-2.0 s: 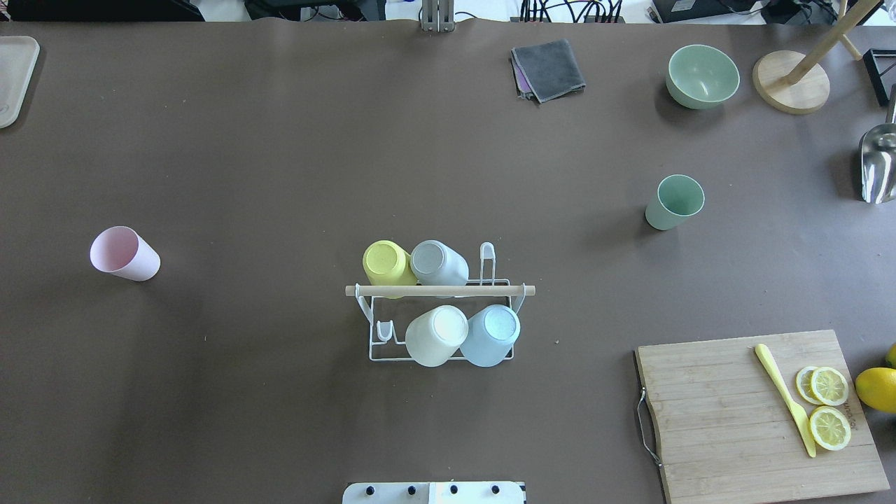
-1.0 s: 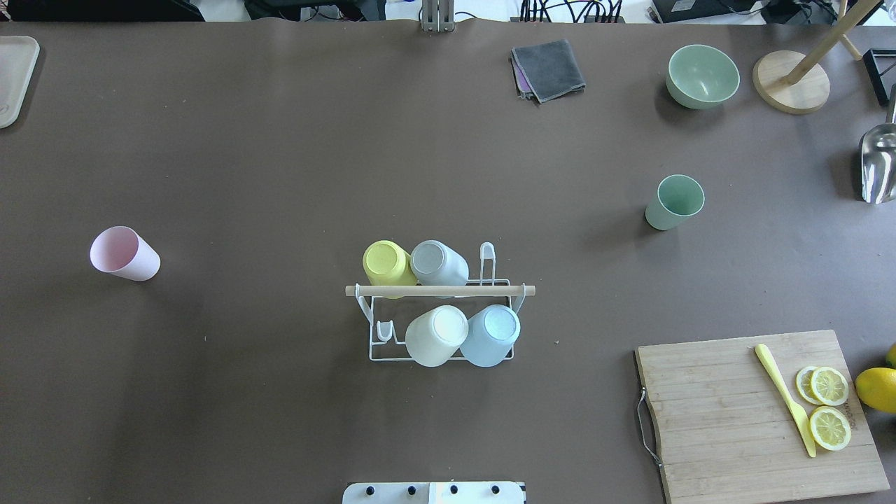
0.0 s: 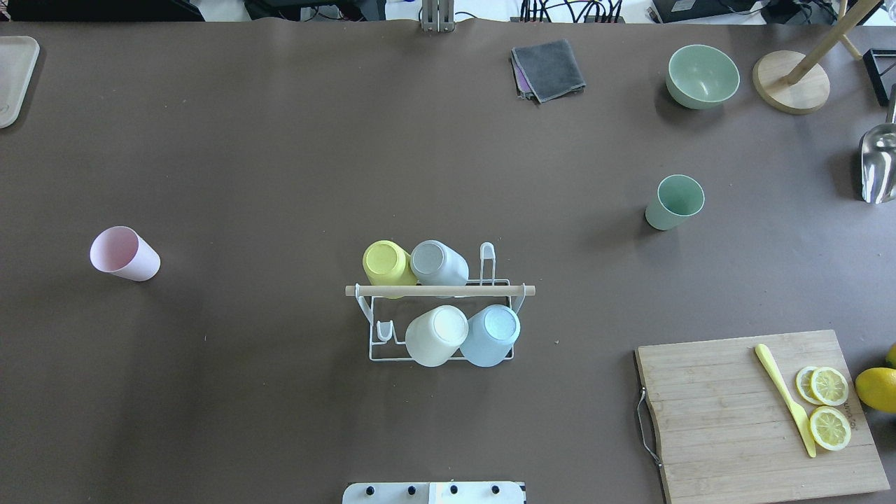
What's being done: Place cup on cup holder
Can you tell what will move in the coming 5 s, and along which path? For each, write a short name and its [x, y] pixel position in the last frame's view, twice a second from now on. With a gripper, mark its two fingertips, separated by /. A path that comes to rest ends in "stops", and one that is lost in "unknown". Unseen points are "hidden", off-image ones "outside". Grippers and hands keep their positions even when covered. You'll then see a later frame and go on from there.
robot's left gripper: outside outside outside outside outside outside outside outside outside outside/[30, 185] [43, 162]/[95, 175]
robot's right gripper: outside [838, 206]/[888, 192] [747, 198]/[794, 175] [691, 208]/[733, 177] [653, 184]/[689, 146] [634, 172]/[658, 129] [638, 193]/[655, 149] [652, 203]/[657, 158] [649, 211]/[651, 167] [650, 219]/[652, 175] [660, 221]/[658, 178]

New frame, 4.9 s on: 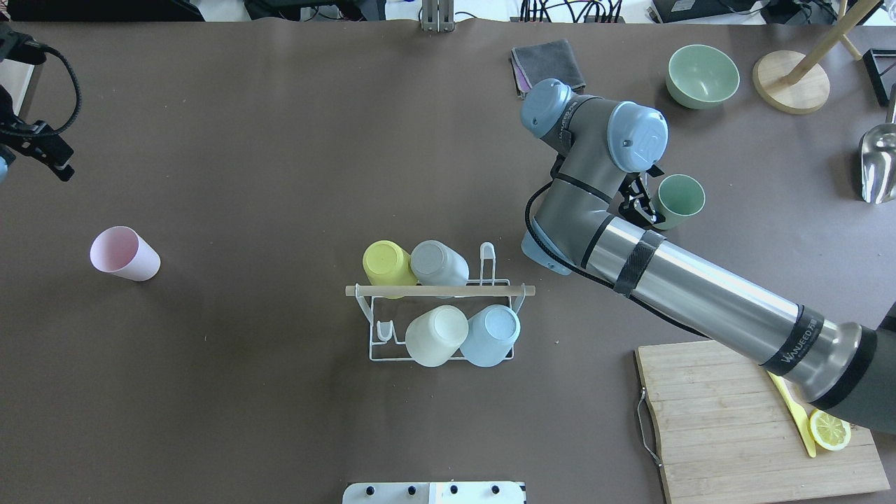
pink cup: [126, 253] [126, 253] [126, 253] [126, 253] [126, 253] [126, 253] [126, 253] [126, 253] [124, 253] [114, 252] [103, 244]
green cup: [675, 202] [676, 202] [676, 202] [676, 202] [676, 202] [680, 202] [691, 203] [706, 198] [731, 172] hidden hidden
robot's left gripper: [36, 163]/[88, 176] [72, 163]/[122, 177] [111, 190]/[159, 204] [124, 208]/[170, 224] [127, 226]/[171, 243] [126, 235]/[170, 253] [120, 243]/[163, 263] [118, 246]/[162, 265] [114, 250]/[158, 270] [114, 258]/[146, 272] [97, 246]/[129, 261]
robot's right gripper: [660, 221]/[658, 178] [661, 225]/[656, 182] [663, 228]/[656, 185] [666, 229]/[658, 187] [673, 231]/[664, 188] [680, 232]/[671, 189] [691, 235]/[681, 192] [706, 226]/[698, 193] [733, 195]/[722, 164] [772, 174]/[758, 141] [790, 165]/[780, 128]

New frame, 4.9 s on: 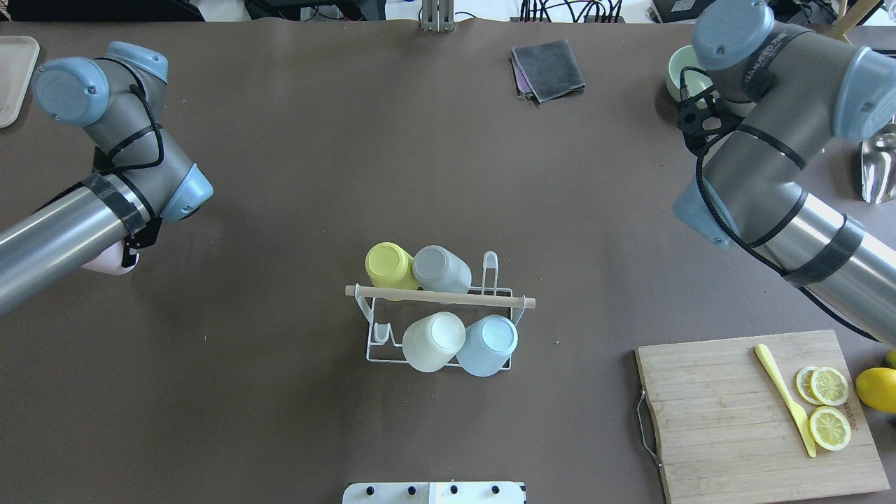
pink cup: [105, 251] [94, 208] [108, 165] [177, 127] [278, 134] [320, 188] [355, 243] [368, 296] [388, 312] [393, 317] [395, 319]
green cup: hidden hidden [751, 132] [719, 121] [690, 106] [641, 120] [589, 141] [532, 187] [493, 206] [483, 220] [480, 235]
robot's left gripper: [98, 250]/[130, 264] [91, 199]/[123, 217] [108, 166]/[134, 191] [178, 113]/[205, 143] [287, 116]/[310, 150] [354, 148]/[377, 186] [361, 217]/[384, 258] [378, 280]/[403, 322] [392, 290]/[420, 329] stops
robot's right gripper: [789, 165]/[778, 129] [785, 168]/[778, 130] [743, 170]/[738, 133] [697, 155]/[699, 117] [664, 130]/[672, 90] [619, 124]/[634, 86] [549, 150]/[569, 117] [483, 204]/[507, 174] [453, 220]/[479, 188] [446, 241]/[470, 208] [447, 251]/[471, 218]

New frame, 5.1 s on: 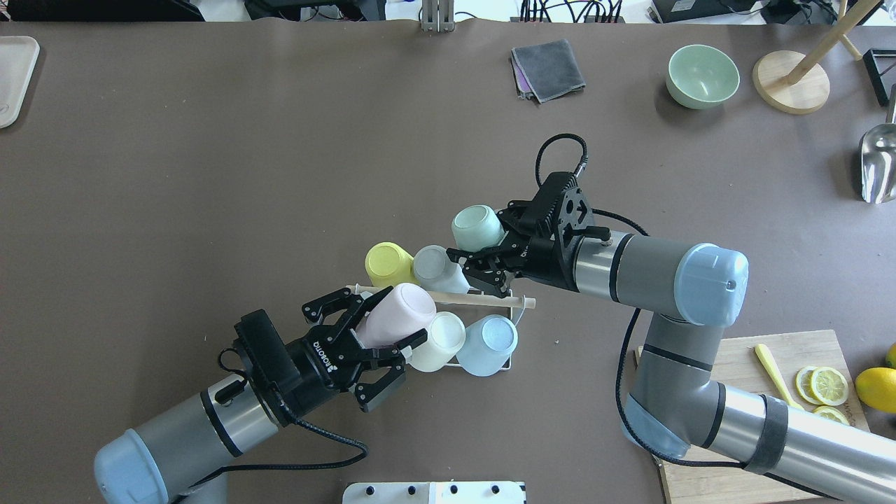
pink cup: [395, 319] [394, 319] [390, 317] [385, 322] [381, 333] [378, 340] stops
green cup: [480, 237] [487, 241] [484, 248] [484, 255] [489, 264] [492, 271] stops
robot's left gripper: [396, 293]/[424, 331] [395, 293]/[422, 330] [392, 292]/[419, 328] [387, 292]/[413, 328] [376, 279]/[414, 331] [376, 236]/[417, 292] [363, 177]/[399, 228] [284, 124]/[320, 166] [215, 137]/[258, 169] [126, 152]/[177, 181] [34, 175]/[90, 197]
robot's right gripper: [448, 252]/[472, 219] [456, 255]/[479, 222] [453, 264]/[475, 231] [450, 270]/[473, 236] [449, 278]/[480, 233] [449, 280]/[480, 234] [449, 279]/[480, 233] [462, 258]/[496, 212] [546, 204]/[582, 157] [662, 201]/[702, 160] [820, 194]/[877, 168]

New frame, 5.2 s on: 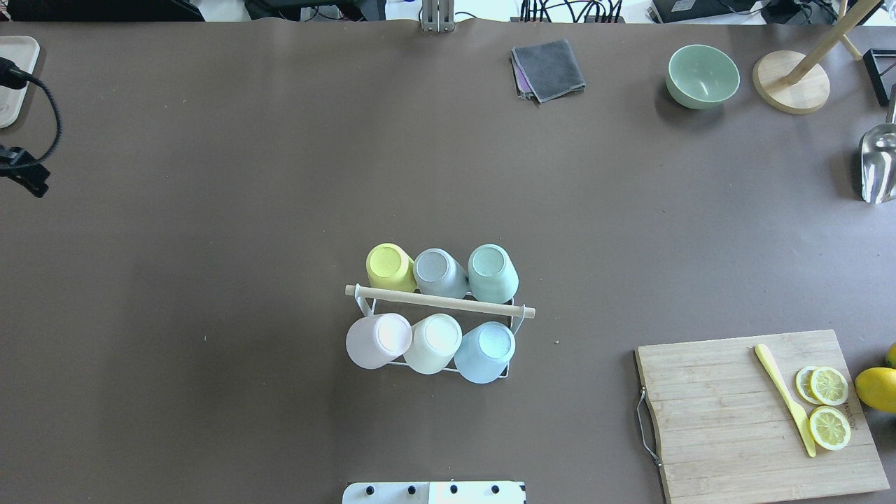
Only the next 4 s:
robot's left gripper: outside/[50, 196] outside outside outside outside stops

